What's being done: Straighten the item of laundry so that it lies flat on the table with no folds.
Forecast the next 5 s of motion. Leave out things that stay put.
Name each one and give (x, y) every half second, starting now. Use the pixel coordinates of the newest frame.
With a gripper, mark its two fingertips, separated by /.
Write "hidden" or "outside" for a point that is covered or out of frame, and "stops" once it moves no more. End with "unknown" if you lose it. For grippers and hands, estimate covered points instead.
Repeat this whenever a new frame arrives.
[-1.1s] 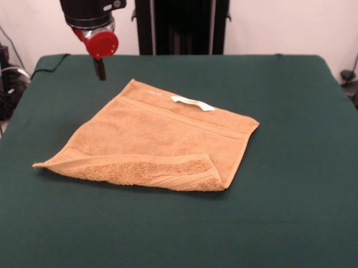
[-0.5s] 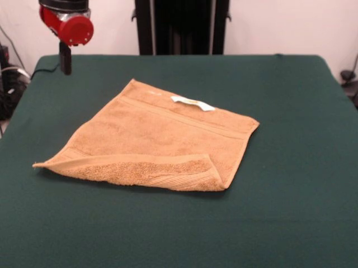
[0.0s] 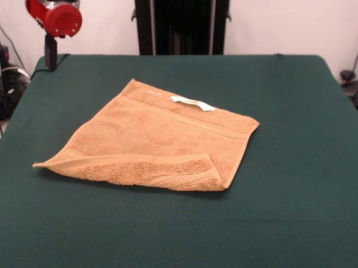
gripper: (52, 69)/(52, 69) (32, 71)/(32, 71) (47, 97)/(47, 97) (75, 126)/(75, 126) (95, 150)/(95, 150) (106, 165)/(106, 165) (109, 162)/(109, 162) (104, 142)/(104, 142) (102, 137)/(102, 137) (114, 151)/(114, 151) (112, 156)/(112, 156)

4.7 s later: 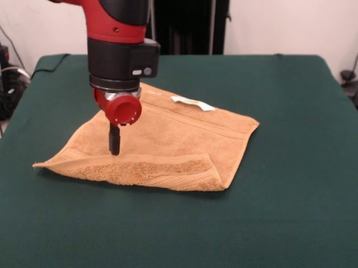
gripper: (115, 154)/(115, 154) (110, 157)/(110, 157) (105, 156)/(105, 156) (105, 156)/(105, 156) (105, 156)/(105, 156) (111, 151)/(111, 151) (116, 148)/(116, 148) (118, 151)/(118, 151) (116, 154)/(116, 154) (109, 157)/(109, 157) (92, 156)/(92, 156)

